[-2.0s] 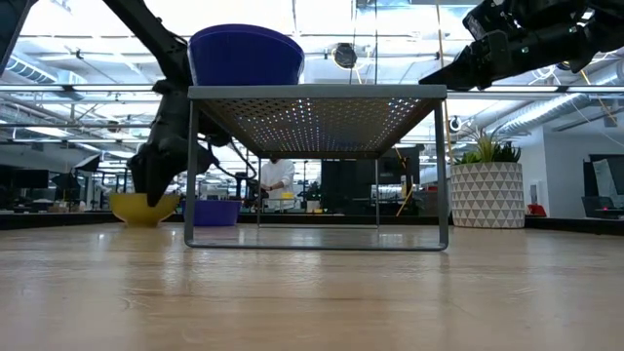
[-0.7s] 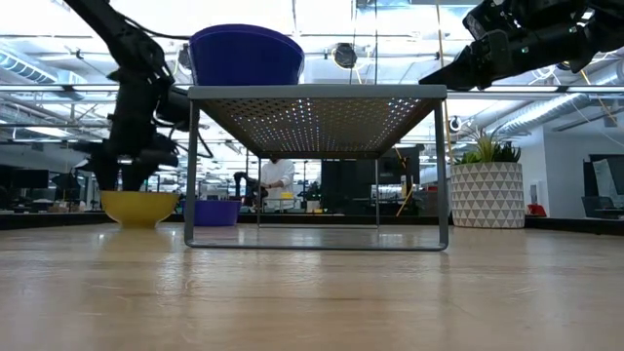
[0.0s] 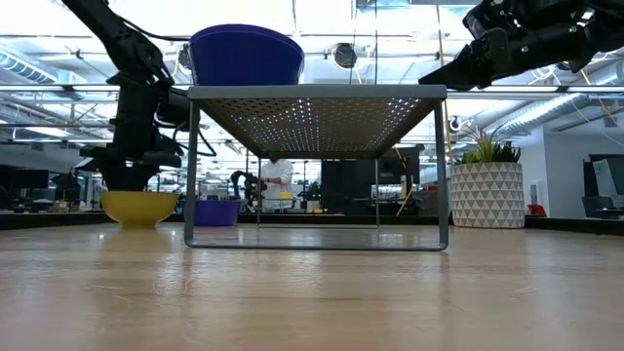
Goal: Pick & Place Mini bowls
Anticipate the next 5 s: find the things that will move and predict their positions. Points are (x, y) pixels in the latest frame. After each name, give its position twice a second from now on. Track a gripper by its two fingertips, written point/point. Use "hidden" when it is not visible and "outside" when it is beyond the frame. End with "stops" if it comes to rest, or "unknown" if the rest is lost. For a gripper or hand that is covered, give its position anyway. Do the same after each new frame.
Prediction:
yellow bowl: (139, 208) (152, 199) (176, 148) hidden (263, 37) (267, 31) (271, 26) (278, 25) (291, 26) (304, 28) (334, 43)
robot's left gripper: (119, 206)/(130, 208) (130, 202)/(132, 202) (161, 139)/(162, 139) (209, 70)/(209, 70) (233, 41)/(234, 41) (243, 19)/(243, 19) (247, 14)/(247, 14) (251, 3)/(255, 5) outside (238, 10)/(248, 15) (238, 26)/(250, 30)
robot's right gripper: (424, 78)/(424, 78) (424, 78)/(424, 78) (424, 78)/(424, 78) (404, 37)/(404, 37) (357, 32)/(357, 32) (311, 40)/(315, 44) (292, 34)/(299, 42) (298, 43)/(299, 44) (300, 51)/(300, 51) (310, 39)/(310, 39) (349, 52)/(349, 52)

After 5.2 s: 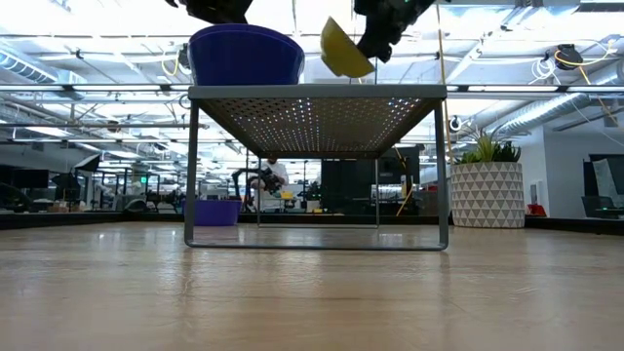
yellow bowl: (346, 50) (352, 72) (353, 79) (355, 85) (356, 91) stops
purple bowl: (212, 213) (212, 213) (212, 213) (212, 213) (212, 213) (212, 213) (212, 213) (212, 213) (212, 213) (208, 213) (215, 158)
robot's left gripper: (238, 28)/(250, 31) (239, 30)/(251, 33) (241, 32)/(252, 35) (239, 36)/(250, 40) (238, 40)/(248, 45) (232, 62)/(242, 65) (192, 159)/(203, 157) (187, 201)/(198, 200) (182, 208)/(194, 208) (188, 208)/(190, 208) (195, 172)/(195, 172)
robot's right gripper: (353, 60)/(353, 60) (361, 86)/(361, 86) (366, 90)/(366, 90) (367, 94)/(367, 97) (349, 83)/(350, 88) (338, 70)/(337, 75) (344, 85)/(344, 89) (345, 90)/(345, 94) stops

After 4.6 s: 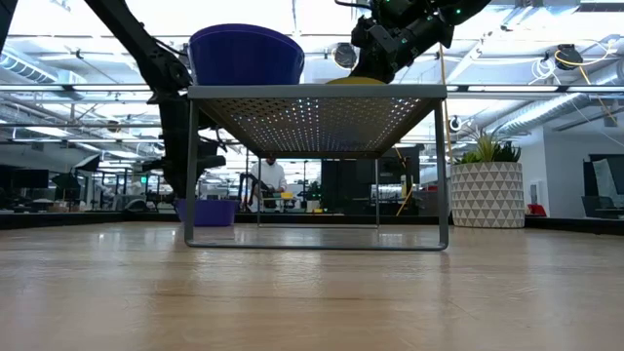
purple bowl: (207, 213) (218, 138) (230, 63) (238, 2) (217, 15) (227, 17) (207, 31) (157, 53) (131, 57) (137, 50) (143, 44)
purple bowl: (247, 59) (247, 59) (247, 59) (247, 59) (246, 59) (239, 59) (237, 59) (237, 59) (245, 58) (255, 58) (260, 58)
robot's left gripper: (191, 205)/(192, 205) (199, 150)/(199, 150) (205, 78)/(206, 78) (235, 14)/(235, 14) (234, 35)/(234, 35) (246, 42)/(245, 41) (232, 34)/(232, 34) (154, 49)/(154, 49) (137, 66)/(137, 66) (152, 61)/(152, 61) (158, 58)/(158, 58)

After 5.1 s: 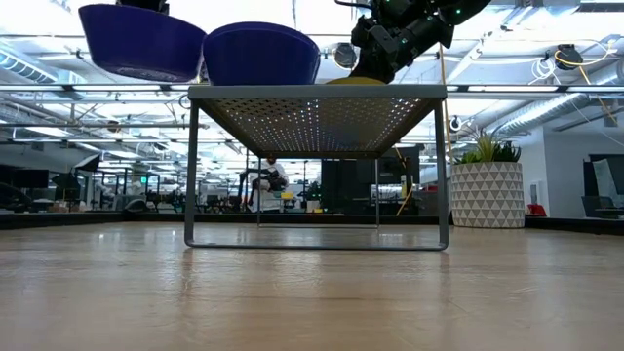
purple bowl: (143, 43) (158, 16) (191, 2) (234, 5) (253, 18) (259, 35) (265, 53) (270, 61) (276, 62) stops
purple bowl: (261, 58) (261, 58) (261, 58) (261, 58) (262, 59) (263, 61) (265, 63) (269, 65) (275, 68) stops
robot's left gripper: (158, 58)/(158, 58) (157, 38)/(157, 38) (198, 2)/(198, 2) (250, 11)/(250, 11) (273, 44)/(273, 43) (277, 48)/(274, 40) (271, 19)/(271, 19) (279, 62)/(279, 62) (279, 80)/(279, 79) outside outside
robot's right gripper: (345, 90)/(344, 94) (345, 90)/(345, 94) (345, 90)/(344, 94) (345, 90)/(344, 94) (345, 90)/(345, 94) (345, 90)/(344, 94) (345, 90)/(345, 94) (346, 91)/(345, 95) (347, 92)/(346, 96) (351, 72)/(350, 77) (426, 19)/(423, 26)

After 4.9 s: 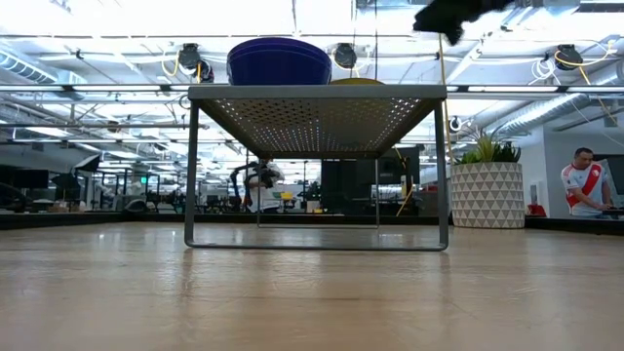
robot's left gripper: outside (158, 9)/(156, 6) (150, 30)/(148, 27) (162, 83)/(161, 82) (161, 92)/(160, 91) stops
robot's right gripper: (409, 22)/(407, 29) (470, 31)/(467, 39) (467, 91)/(467, 95) (467, 119)/(468, 124) stops

